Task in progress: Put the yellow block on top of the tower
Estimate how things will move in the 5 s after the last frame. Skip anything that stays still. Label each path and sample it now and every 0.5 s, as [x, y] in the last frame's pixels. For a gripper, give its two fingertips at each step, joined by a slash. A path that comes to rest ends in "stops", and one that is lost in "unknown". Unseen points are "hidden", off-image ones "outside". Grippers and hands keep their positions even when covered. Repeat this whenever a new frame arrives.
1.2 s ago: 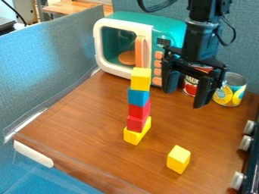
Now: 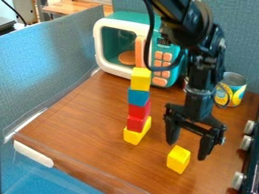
yellow cube: [178, 160] [178, 159] [177, 159] [190, 142] [195, 115] [174, 87] [152, 60] [136, 41] [140, 55] [143, 63] [145, 66]
black robot gripper: [171, 144]/[202, 160] [169, 149]/[195, 162] [167, 153]/[188, 164] [178, 138]/[198, 148] [181, 111]/[203, 120] [160, 84]/[183, 90] [139, 57]/[162, 61] [123, 38]/[146, 40] [127, 50]/[149, 53] [128, 56]/[153, 59] [127, 57]/[156, 60]

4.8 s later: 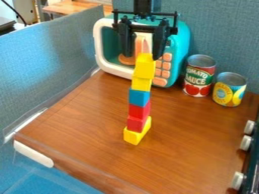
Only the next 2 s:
black robot gripper: [128, 57]/[156, 60] [125, 57]/[157, 60] [132, 28]/[168, 32] [155, 48]/[192, 56] [169, 60]/[206, 71]

